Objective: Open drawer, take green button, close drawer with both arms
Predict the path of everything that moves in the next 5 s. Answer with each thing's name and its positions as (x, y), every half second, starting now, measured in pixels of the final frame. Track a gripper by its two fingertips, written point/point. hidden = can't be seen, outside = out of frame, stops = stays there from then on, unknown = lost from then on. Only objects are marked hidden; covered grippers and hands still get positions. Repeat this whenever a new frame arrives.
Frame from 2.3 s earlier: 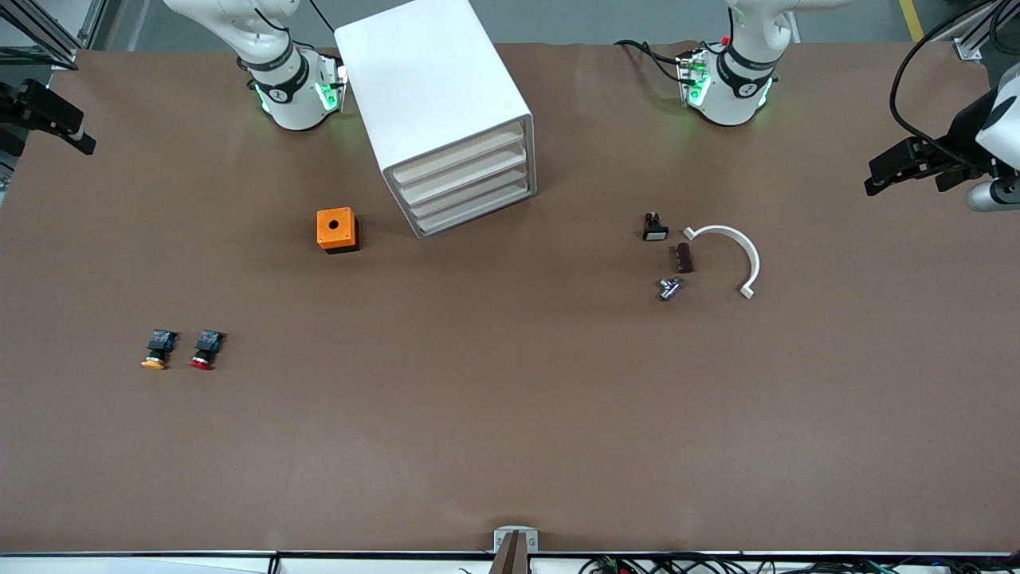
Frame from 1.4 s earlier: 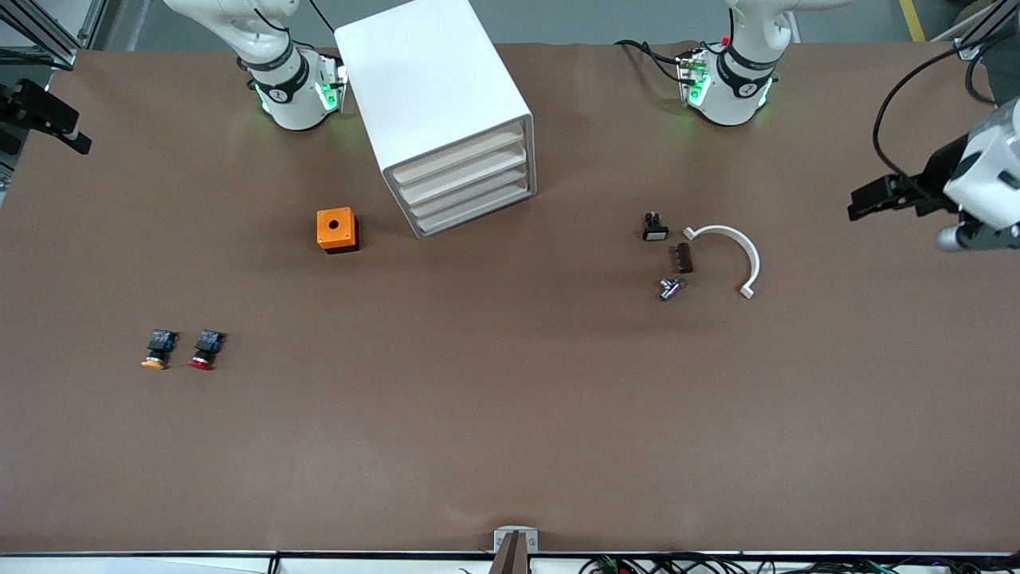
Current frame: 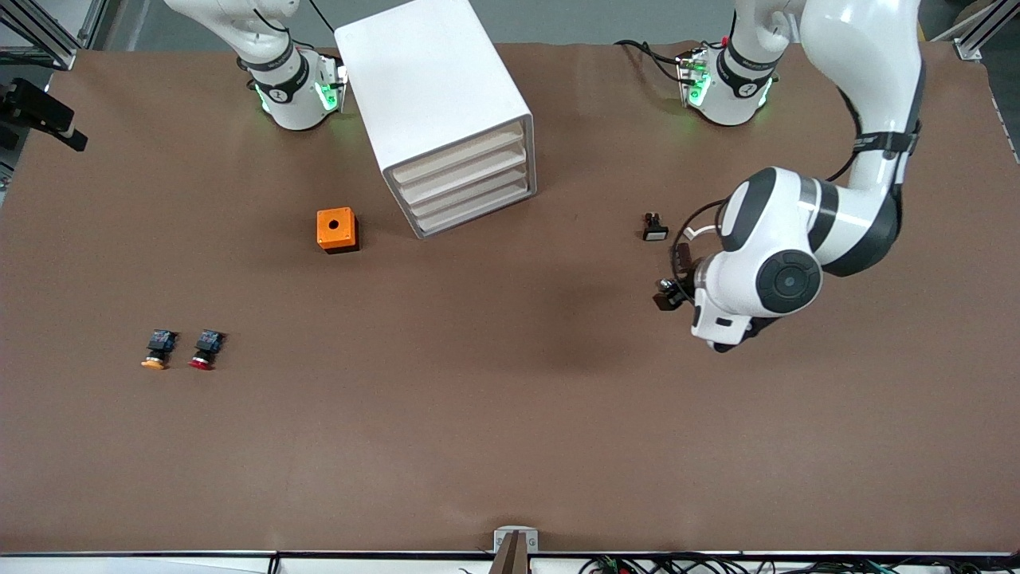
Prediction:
robot's left gripper: (666, 293)/(707, 267) (589, 276)/(617, 239) (553, 276)/(566, 235) (542, 244)/(544, 213) (531, 208)/(532, 183) (522, 197)/(523, 184) (517, 191)/(518, 177) (510, 177)/(511, 164) (513, 167)/(513, 159) stops
robot's right gripper: (19, 144)/(84, 146) (18, 142)/(82, 147) (30, 143)/(94, 147) (30, 144)/(95, 146) (25, 145)/(92, 146) (24, 145)/(90, 146) (20, 144)/(87, 145) (19, 145)/(86, 146) (15, 150)/(81, 153) (71, 217)/(129, 220) (65, 235)/(122, 238)

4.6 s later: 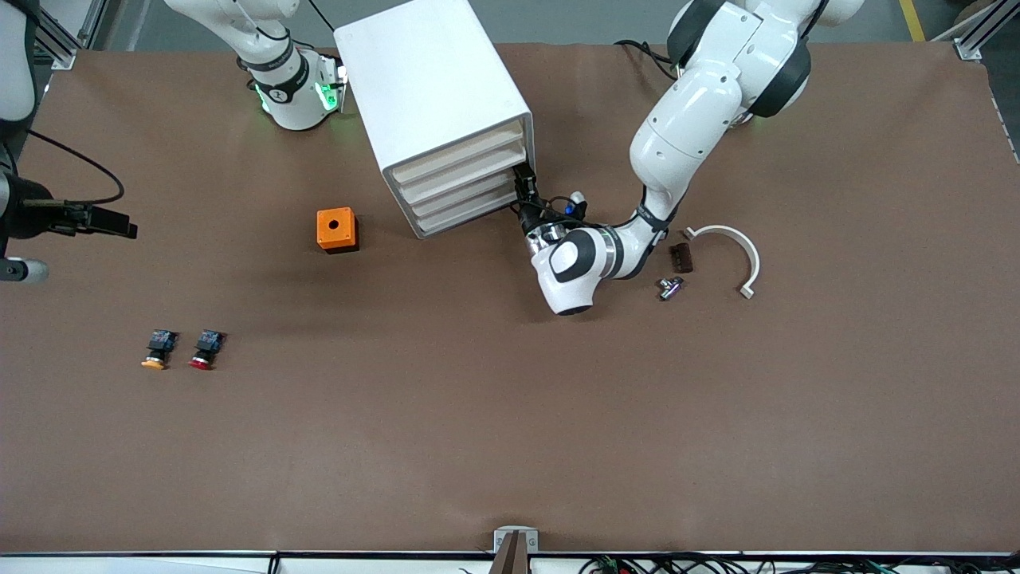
white drawer: (451, 163) (451, 163) (454, 171) (459, 178) (464, 190) (470, 203) stops
green push button: hidden hidden (492, 185) (495, 190) (502, 201) (507, 214) stops
robot's left gripper: (513, 160)/(513, 157) (513, 161)/(513, 159) (514, 165)/(514, 162) (527, 191)/(527, 185) (531, 205)/(532, 200) (536, 218)/(536, 212) (536, 227)/(537, 211) (546, 254)/(553, 226) (567, 273)/(586, 239) (586, 300)/(614, 270) (590, 325)/(621, 298)
robot's right gripper: (76, 230)/(132, 232) (65, 234)/(122, 239) (96, 227)/(148, 247) (130, 224)/(178, 250) (241, 230)/(285, 261) (338, 244)/(376, 277) (397, 221)/(432, 255) (428, 218)/(462, 249) (452, 215)/(484, 246) (472, 207)/(502, 238) (488, 200)/(517, 230)

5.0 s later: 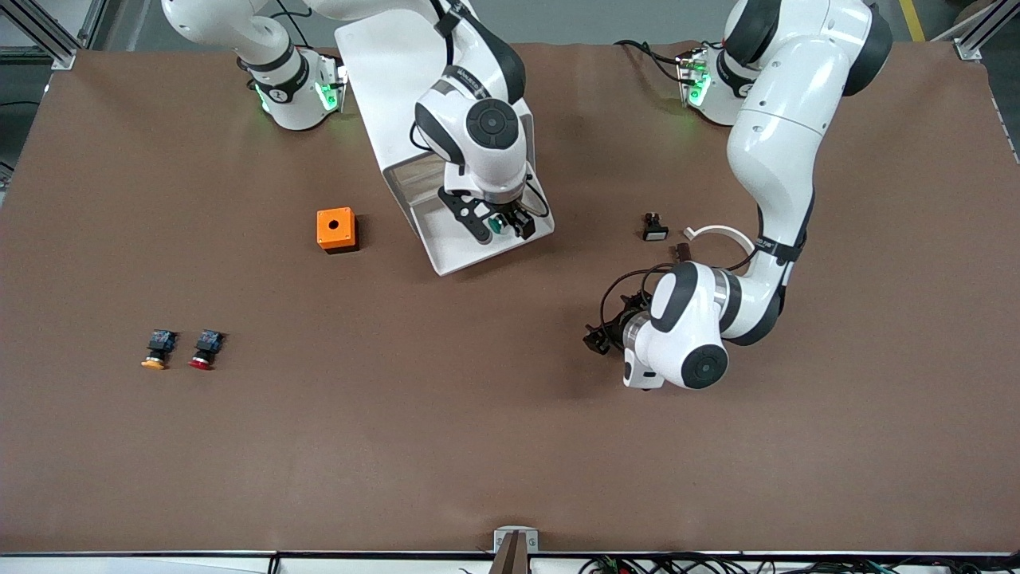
white drawer: (470, 203) (470, 203) (470, 203) (470, 203) (470, 203) (470, 203) (470, 203) (470, 203) (470, 203) (467, 196) (460, 182)
green push button: (507, 215) (507, 215) (507, 215) (507, 215) (513, 212) (505, 215) (436, 278) (322, 343) (268, 357) (241, 364) (239, 362)
robot's left gripper: (589, 328)/(621, 300) (559, 344)/(594, 320) (520, 331)/(559, 316) (525, 308)/(564, 296) (531, 310)/(570, 297) (534, 309)/(572, 296) (534, 307)/(571, 290) (516, 290)/(554, 276) (498, 270)/(536, 257) (491, 258)/(529, 245) (478, 239)/(515, 226)
robot's right gripper: (490, 201)/(519, 232) (498, 205)/(524, 236) (500, 202)/(526, 233) (505, 203)/(528, 229) (513, 208)/(525, 222) (500, 212)/(514, 226) (432, 264)/(450, 274) (332, 317)/(352, 324) (269, 342)/(289, 346) (229, 353)/(249, 356) (233, 352)/(252, 354)

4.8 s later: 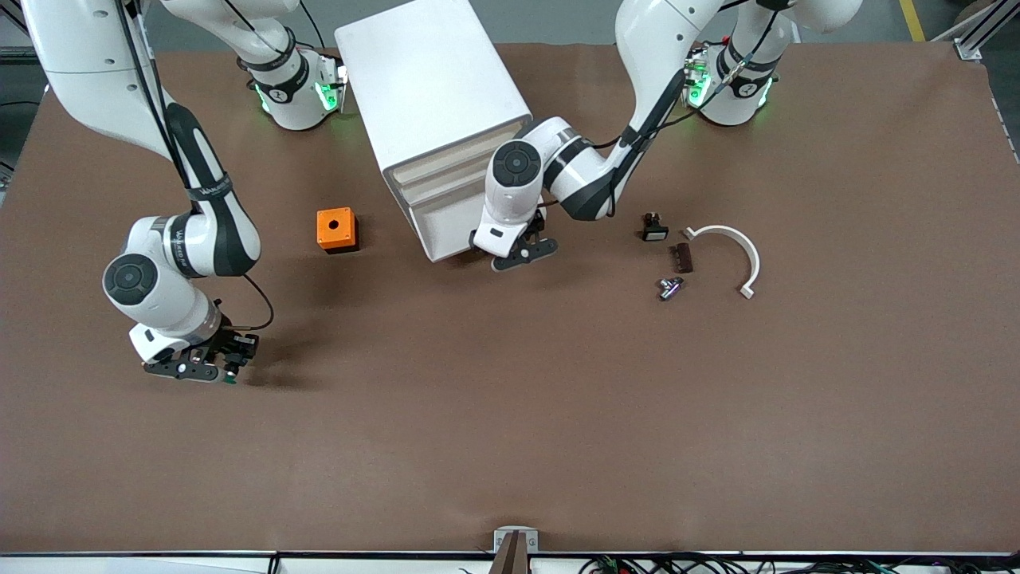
white drawer: (464, 190) (456, 174) (452, 165) stops
green push button: (233, 364) (245, 360) (252, 355) stops
robot's left gripper: (485, 249)/(523, 236) (474, 232)/(511, 219) (467, 224)/(504, 209) (460, 217)/(495, 199) (457, 213)/(492, 196) (456, 213)/(491, 196) (462, 222)/(498, 208) (482, 257)/(520, 242) (530, 311)/(568, 290) (616, 323)/(660, 300) (720, 310)/(771, 292)
robot's right gripper: (228, 352)/(247, 354) (239, 349)/(258, 351) (246, 345)/(265, 346) (251, 342)/(270, 344) (251, 341)/(269, 342) (242, 339)/(260, 341) (244, 339)/(263, 341) (237, 341)/(264, 342) (195, 334)/(242, 335) (139, 294)/(194, 297) (70, 253)/(134, 251)

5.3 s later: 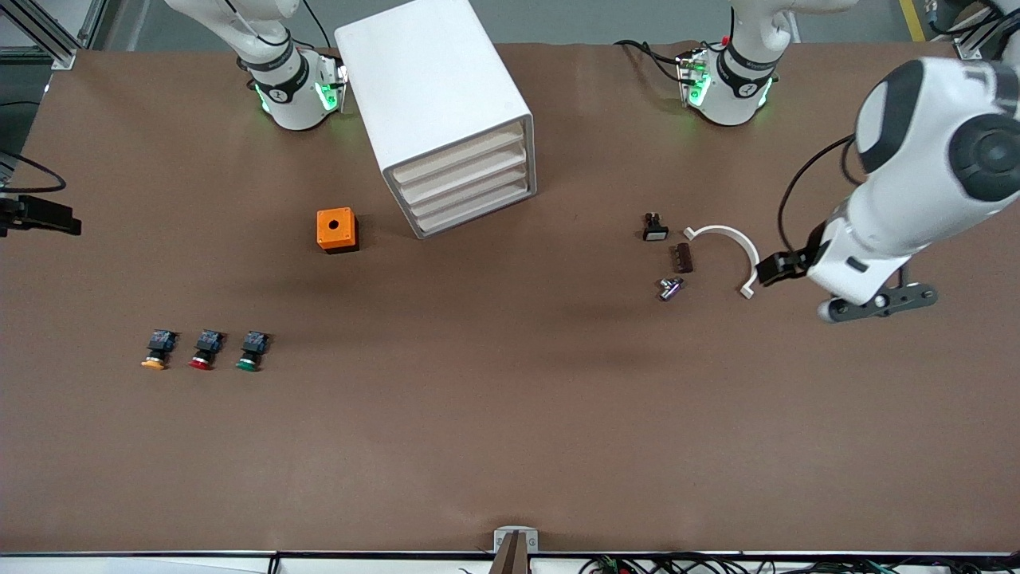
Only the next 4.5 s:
robot's left gripper: (764, 282)/(821, 271) (860, 210)/(920, 206) (878, 174)/(935, 174) (868, 176)/(929, 176) (878, 189)/(946, 189) (881, 243)/(950, 242) (876, 248)/(944, 245) (884, 243)/(951, 240) (876, 233)/(942, 231) (878, 230)/(946, 230)
robot's right gripper: (10, 230)/(78, 229) (0, 222)/(71, 221) (0, 222)/(72, 220) outside/(53, 207) outside/(48, 165) outside/(57, 157) (8, 140)/(77, 136) (6, 131)/(73, 127) stops

